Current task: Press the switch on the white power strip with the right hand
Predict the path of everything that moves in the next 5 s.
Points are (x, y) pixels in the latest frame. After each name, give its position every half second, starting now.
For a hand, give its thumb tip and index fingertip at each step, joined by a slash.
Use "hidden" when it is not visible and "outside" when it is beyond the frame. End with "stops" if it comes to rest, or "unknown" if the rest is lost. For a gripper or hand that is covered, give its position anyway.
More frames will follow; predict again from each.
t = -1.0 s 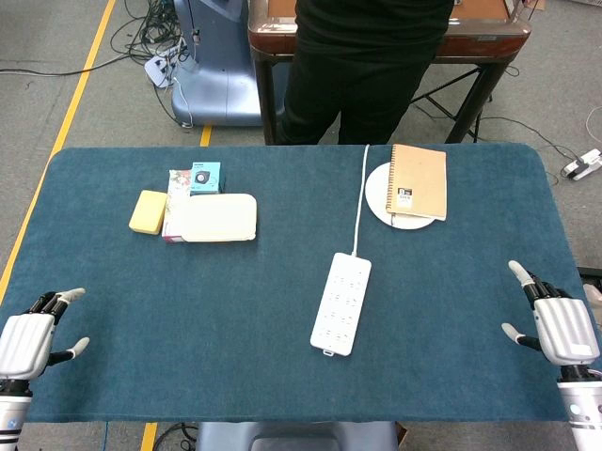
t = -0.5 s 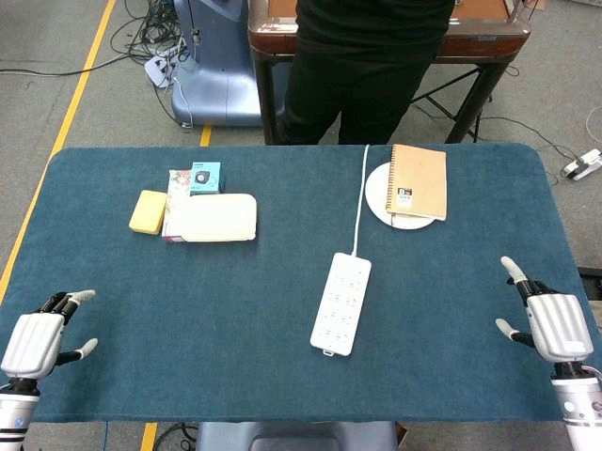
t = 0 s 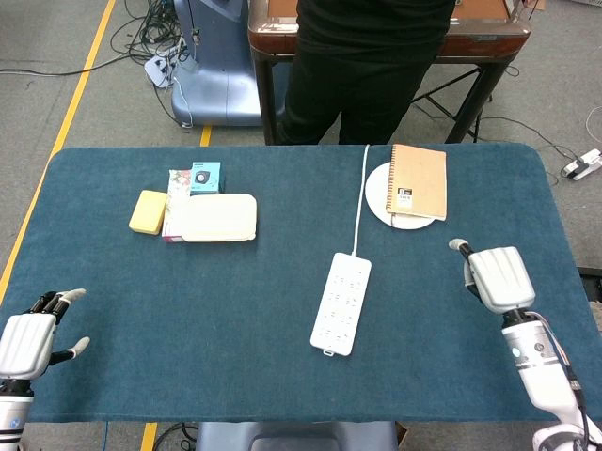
left robot hand: (87, 338)/(85, 291) (83, 337)/(78, 290) (79, 338)/(73, 290) (75, 337)/(70, 295) (73, 337)/(67, 295) (73, 338)/(67, 296) (74, 338)/(68, 296) (76, 339)/(72, 297) (84, 340)/(81, 299) (97, 344)/(96, 301) (103, 346)/(103, 303)
right robot hand: (468, 265)/(451, 245) (410, 262)/(396, 249) (388, 266)/(376, 259) (370, 270)/(360, 265) (359, 272)/(352, 268) (358, 272)/(350, 268) (357, 272)/(349, 269) (362, 270)/(353, 264) (399, 280)/(390, 267) (466, 309)/(461, 283) (508, 323)/(509, 292)

